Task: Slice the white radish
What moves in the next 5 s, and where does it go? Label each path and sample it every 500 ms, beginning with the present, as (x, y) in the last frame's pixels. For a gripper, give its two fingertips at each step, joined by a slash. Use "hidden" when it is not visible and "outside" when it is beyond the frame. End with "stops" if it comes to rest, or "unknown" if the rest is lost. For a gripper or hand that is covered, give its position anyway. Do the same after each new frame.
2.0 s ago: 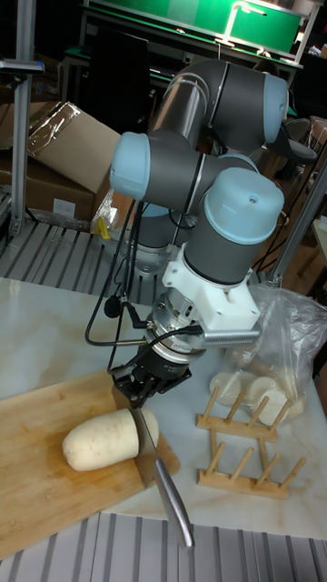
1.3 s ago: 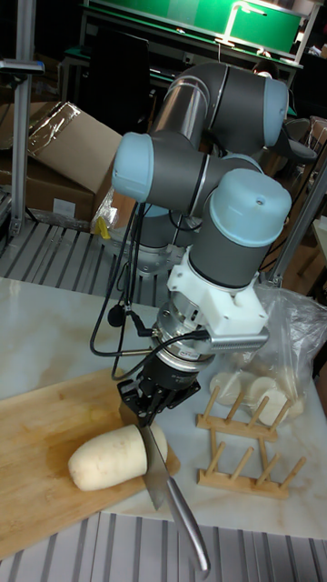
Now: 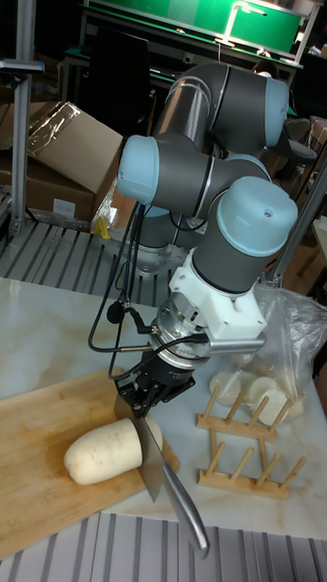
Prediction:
steel cleaver: (157, 468) (158, 463) (157, 465) (157, 468) (156, 470) (156, 472) (156, 473) (154, 471) (153, 465) (149, 459) (145, 453)
white radish: (106, 451) (106, 445) (107, 446) (108, 449) (109, 452) (109, 452) (109, 450) (108, 448) (106, 445) (102, 436) (97, 427)
round white radish slice: (151, 437) (149, 432) (150, 433) (151, 436) (153, 438) (153, 439) (152, 439) (150, 437) (148, 434) (144, 426) (141, 418)
black two-finger gripper: (137, 416)/(142, 416) (138, 412)/(143, 412) (138, 412)/(143, 411) (138, 412)/(143, 412) (138, 413)/(143, 412) (142, 420)/(147, 420) (142, 423)/(147, 423) (138, 422)/(143, 421) (135, 417)/(140, 417) (133, 411)/(139, 410) (132, 404)/(137, 404)

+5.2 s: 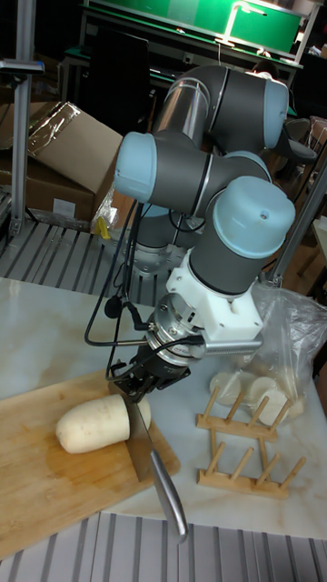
steel cleaver: (144, 451) (150, 462) (148, 461) (145, 458) (145, 459) (145, 458) (145, 457) (152, 467) (155, 471) stops
round white radish slice: (139, 415) (142, 419) (140, 418) (137, 416) (136, 416) (136, 415) (136, 415) (151, 416) (157, 417) stops
black two-finger gripper: (132, 401)/(137, 401) (138, 413)/(143, 413) (135, 413)/(140, 413) (130, 411)/(135, 411) (128, 412)/(133, 412) (128, 412)/(133, 411) (128, 411)/(133, 411) (136, 419)/(141, 418) (140, 422)/(145, 421) stops

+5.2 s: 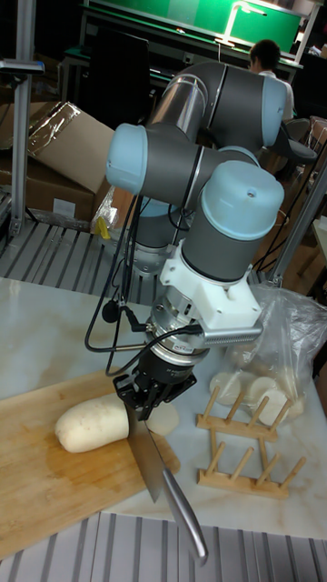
steel cleaver: (156, 468) (154, 462) (151, 456) (148, 453) (146, 451) (145, 452) (146, 454) stops
black two-finger gripper: (140, 420)/(145, 419) (138, 414)/(143, 413) (135, 408)/(140, 407) (133, 405)/(138, 405) (131, 403)/(136, 403) (131, 404)/(136, 404) (131, 407)/(136, 406) (132, 412)/(138, 411) (134, 418)/(139, 417) (136, 422)/(141, 422) (138, 428)/(143, 427)

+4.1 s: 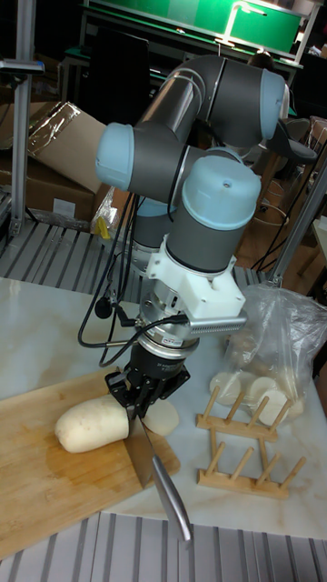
black two-finger gripper: (134, 418)/(139, 417) (136, 423)/(141, 423) (138, 429)/(143, 428) (139, 431)/(144, 431) (138, 429)/(143, 429) (137, 428)/(142, 427) (135, 426)/(140, 425) stops

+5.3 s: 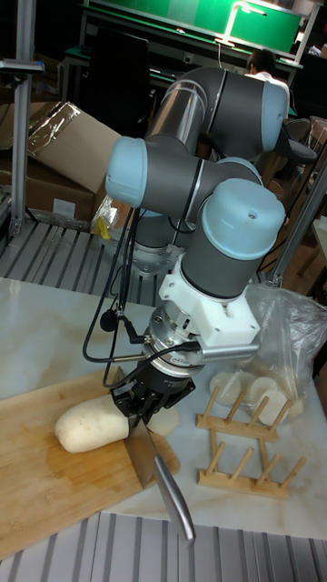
steel cleaver: (148, 455) (147, 455) (146, 456) (145, 457) (144, 458) (145, 457) (144, 457) (144, 457) (152, 447) (153, 433) (141, 416)
black two-finger gripper: (135, 426)/(140, 425) (134, 426)/(139, 425) (133, 429)/(138, 429) (133, 434)/(138, 433) (133, 438)/(138, 437) (133, 441)/(138, 441) (134, 442)/(139, 442) (134, 443)/(139, 442) (141, 433)/(146, 432) (141, 419)/(146, 418) (128, 402)/(133, 402)

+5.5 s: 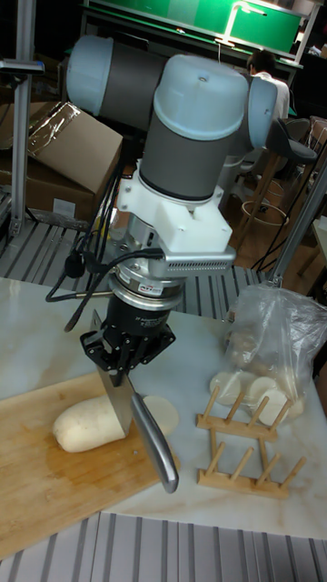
steel cleaver: (129, 399) (121, 401) (121, 399) (120, 397) (120, 394) (121, 387) (122, 384) (122, 392) (122, 395) (122, 397) (122, 398)
black two-finger gripper: (115, 386)/(121, 385) (107, 388)/(112, 387) (107, 386)/(112, 386) (106, 385)/(111, 385) (106, 383)/(111, 382) (107, 377)/(112, 376) (108, 374)/(113, 374) (109, 383)/(113, 382) (109, 385)/(114, 384) (110, 387)/(114, 386) (110, 388)/(114, 388)

